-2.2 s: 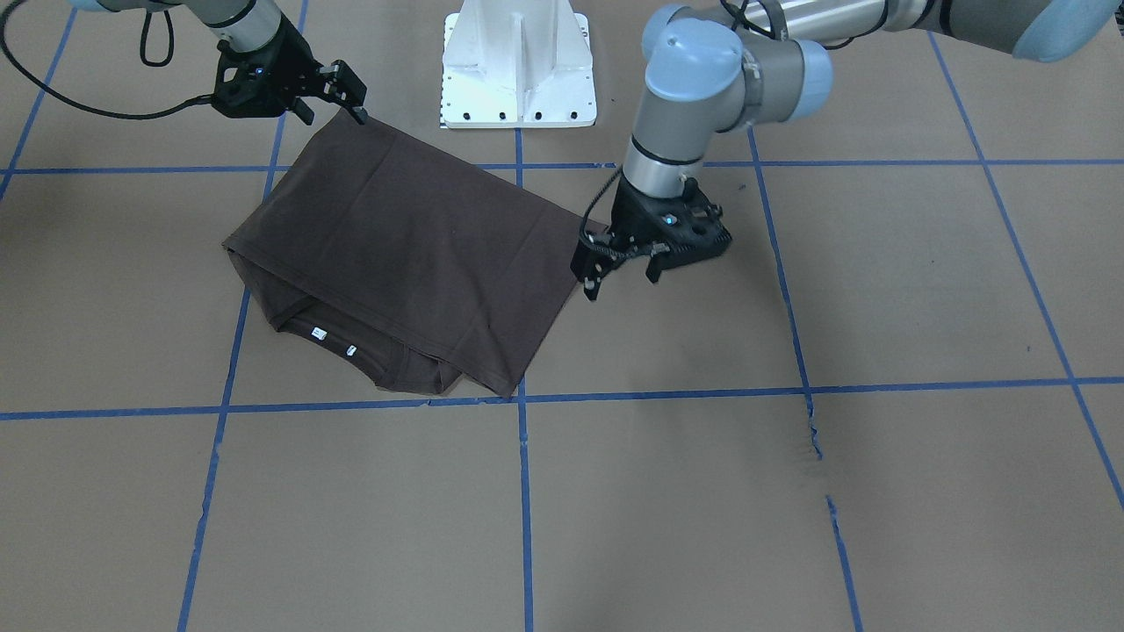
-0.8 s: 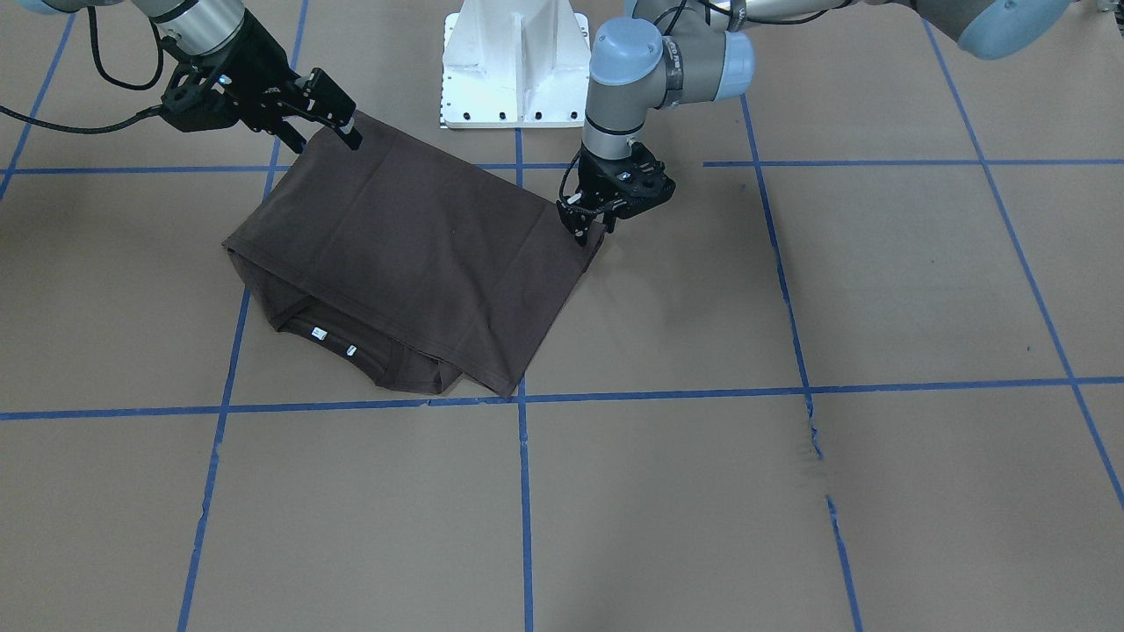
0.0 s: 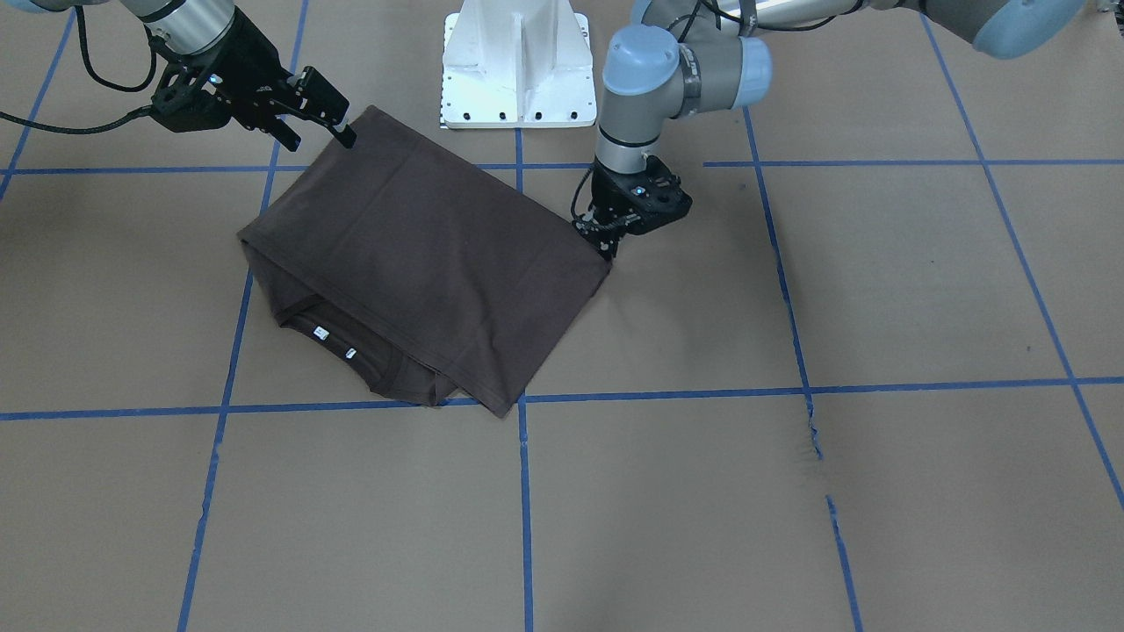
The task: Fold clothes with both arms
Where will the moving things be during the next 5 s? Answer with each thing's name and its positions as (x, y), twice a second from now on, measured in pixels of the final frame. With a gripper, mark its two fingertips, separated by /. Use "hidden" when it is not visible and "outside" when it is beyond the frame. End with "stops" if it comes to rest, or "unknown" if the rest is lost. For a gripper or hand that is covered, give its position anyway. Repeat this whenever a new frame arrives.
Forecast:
dark brown T-shirt: (423, 262) (488, 318) (534, 360) (539, 370) stops
robot's left gripper: (611, 262)/(609, 263) (680, 373)/(679, 373) (675, 498)/(673, 499) (686, 517)/(657, 524) (713, 456)/(650, 467) (717, 309)/(663, 320) (657, 229)/(619, 249) (650, 214)/(616, 234) (643, 210)/(612, 228) (630, 218)/(620, 224) (624, 206)/(623, 206)
robot's right gripper: (353, 146)/(301, 149) (353, 146)/(302, 149) (356, 151)/(304, 154) (355, 158)/(303, 160) (359, 185)/(307, 183) (364, 198)/(312, 195) (361, 206)/(309, 202) stops

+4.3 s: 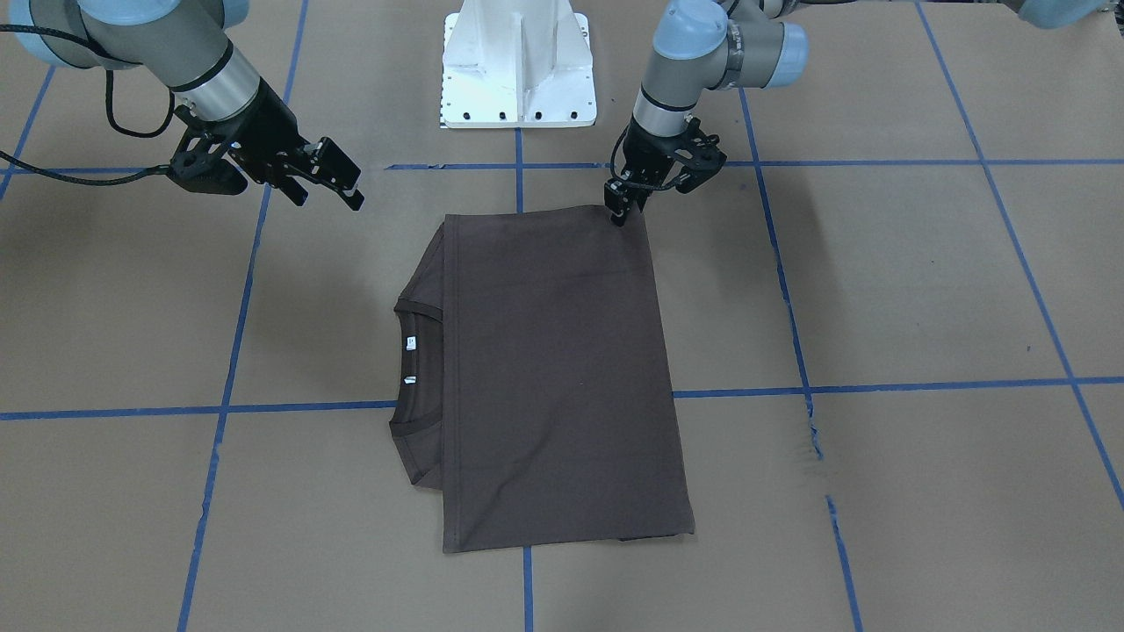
robot's left gripper: (638, 212)/(614, 227) (624, 215)/(624, 215) (624, 197)/(623, 197) stops
robot's right gripper: (359, 208)/(307, 204) (360, 210)/(308, 205) (385, 221)/(333, 210) (437, 226)/(384, 211) (453, 230)/(402, 213) (467, 235)/(419, 215) (466, 235)/(418, 215) (463, 234)/(422, 217) (459, 233)/(430, 220) (461, 232)/(432, 220) (454, 230)/(444, 226)

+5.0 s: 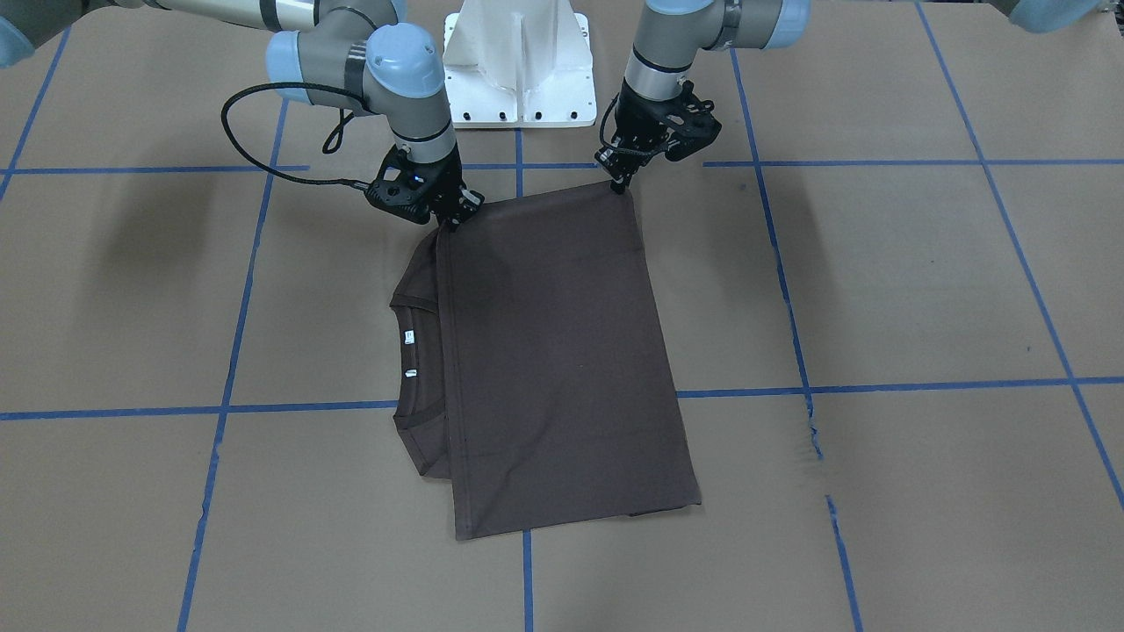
dark brown T-shirt: (544, 358) (543, 329) (542, 300) (541, 270) (546, 289) (552, 311) (553, 329) (550, 343) (546, 357) stops
robot's left gripper: (618, 194)/(618, 194) (616, 193)/(615, 194) (611, 150)/(610, 150) (603, 100)/(602, 101) (618, 132)/(617, 133) (651, 202)/(649, 202) (662, 267)/(661, 268) (698, 379)/(686, 385) (789, 428)/(734, 452) (872, 416)/(807, 428) (1097, 396)/(1012, 392)
robot's right gripper: (453, 230)/(444, 227) (455, 225)/(452, 224) (450, 185)/(447, 184) (451, 139)/(448, 139) (453, 180)/(450, 179) (470, 263)/(467, 262) (492, 346)/(489, 345) (499, 417)/(490, 413) (482, 489)/(426, 459) (332, 492)/(257, 475) (56, 447)/outside

